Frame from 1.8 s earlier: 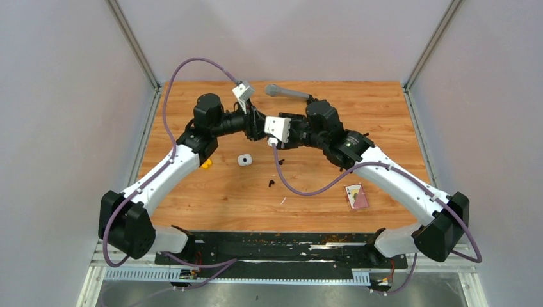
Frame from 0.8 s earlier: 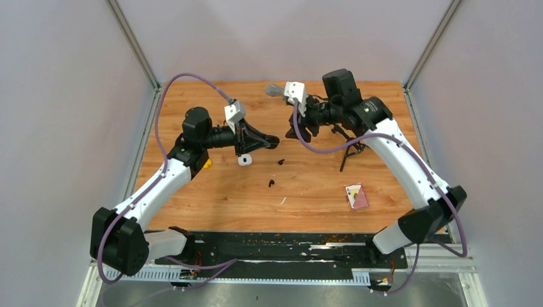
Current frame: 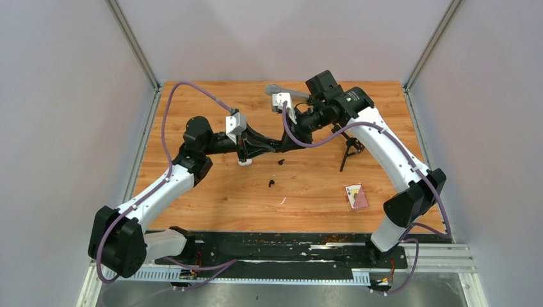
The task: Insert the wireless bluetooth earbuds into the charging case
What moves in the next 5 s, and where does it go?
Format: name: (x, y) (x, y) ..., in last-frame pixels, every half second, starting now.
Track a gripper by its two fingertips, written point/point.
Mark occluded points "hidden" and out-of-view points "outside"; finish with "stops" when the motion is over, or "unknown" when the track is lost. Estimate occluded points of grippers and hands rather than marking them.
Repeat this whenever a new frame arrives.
black charging case: (277, 145) (277, 143) (274, 142) (274, 143) (274, 143) (271, 141) (264, 134) (256, 128) (246, 121) (239, 117) (234, 115)
robot's left gripper: (276, 145)/(276, 147) (275, 142)/(277, 154) (277, 144)/(278, 153) (278, 143)/(279, 150) (278, 144)/(279, 150) (278, 144)/(279, 150) (279, 147)/(279, 152) (270, 140)/(271, 145) (246, 125)/(249, 129) (237, 121)/(240, 125) (237, 121)/(240, 125)
robot's right gripper: (281, 150)/(280, 145) (282, 147)/(281, 141) (281, 147)/(281, 142) (282, 146)/(281, 140) (282, 146)/(281, 140) (281, 146)/(282, 138) (282, 137)/(284, 130) (306, 135)/(309, 127) (285, 161)/(287, 156) (273, 185)/(273, 178) (271, 188)/(269, 181)

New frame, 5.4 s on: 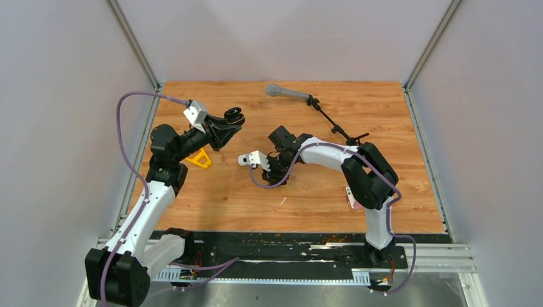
robot's right gripper: (271, 187)/(270, 180) (271, 185)/(270, 180) (271, 183)/(270, 179) (277, 153)/(277, 152) (293, 159)/(293, 155) (296, 164)/(296, 157) (292, 168)/(292, 161) (291, 175)/(290, 171) (288, 174)/(287, 170) (285, 173)/(284, 167) (285, 173)/(283, 168)

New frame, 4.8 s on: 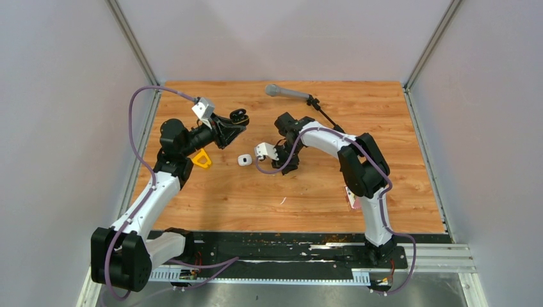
black charging case: (239, 116) (239, 116) (239, 116) (240, 117) (248, 121) (257, 127) hidden hidden hidden hidden (254, 125)
robot's left gripper: (242, 123)/(245, 126) (242, 123)/(245, 126) (242, 123)/(245, 126) (243, 123)/(246, 126) (251, 127)/(254, 131) (261, 136)/(263, 140) (264, 139)/(266, 144) (264, 138)/(266, 142) (264, 137)/(266, 142) (264, 137)/(266, 141) (254, 129)/(257, 133)
robot's right gripper: (285, 173)/(283, 168) (284, 174)/(282, 169) (284, 173)/(283, 171) (285, 163)/(284, 160) (281, 129)/(281, 126) (263, 124)/(263, 120) (261, 130)/(260, 126) (259, 131)/(258, 128) (258, 134)/(257, 130) (260, 140)/(257, 129) (285, 119)/(286, 110)

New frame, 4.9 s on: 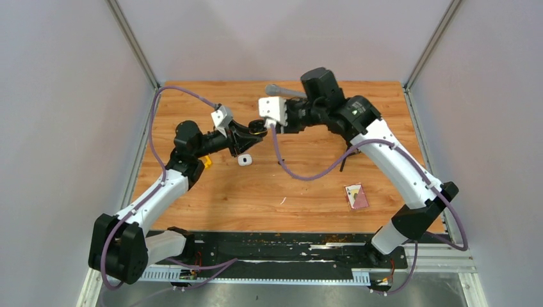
black charging case: (257, 127) (239, 116) stops
robot's left gripper: (259, 133)/(262, 137) (242, 122)/(245, 126) stops
robot's right gripper: (274, 126)/(274, 115) (290, 147)/(290, 141) (291, 159)/(291, 152) (285, 162)/(284, 155) (278, 163)/(278, 157) (270, 169)/(269, 164) (271, 166)/(270, 161) (272, 159)/(271, 154) (271, 149)/(271, 145) (275, 154)/(275, 150) (275, 159)/(275, 155)

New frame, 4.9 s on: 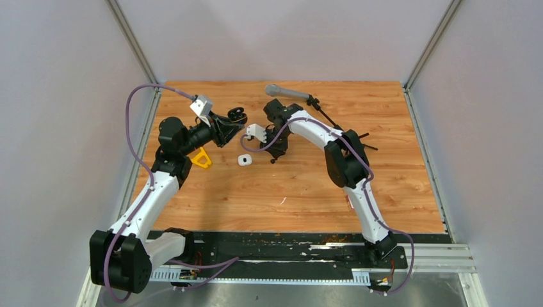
robot's right gripper: (276, 158)/(276, 154) (274, 163)/(274, 158) (274, 167)/(273, 163) stops

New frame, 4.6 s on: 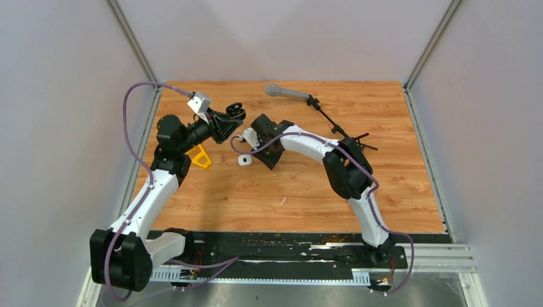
black charging case: (236, 110) (236, 110) (236, 110) (242, 112) (252, 115) (256, 118) stops
robot's left gripper: (238, 117)/(241, 120) (238, 117)/(241, 120) (238, 117)/(241, 120) (239, 103)/(242, 106) (249, 115)/(252, 117) (260, 126)/(262, 130) stops
robot's right gripper: (271, 166)/(273, 162) (270, 167)/(273, 163) (271, 166)/(273, 163) (281, 154)/(283, 150) (277, 125)/(279, 120) (263, 115)/(264, 110) (261, 111)/(262, 106) (262, 115)/(262, 110) (261, 117)/(261, 113) stops

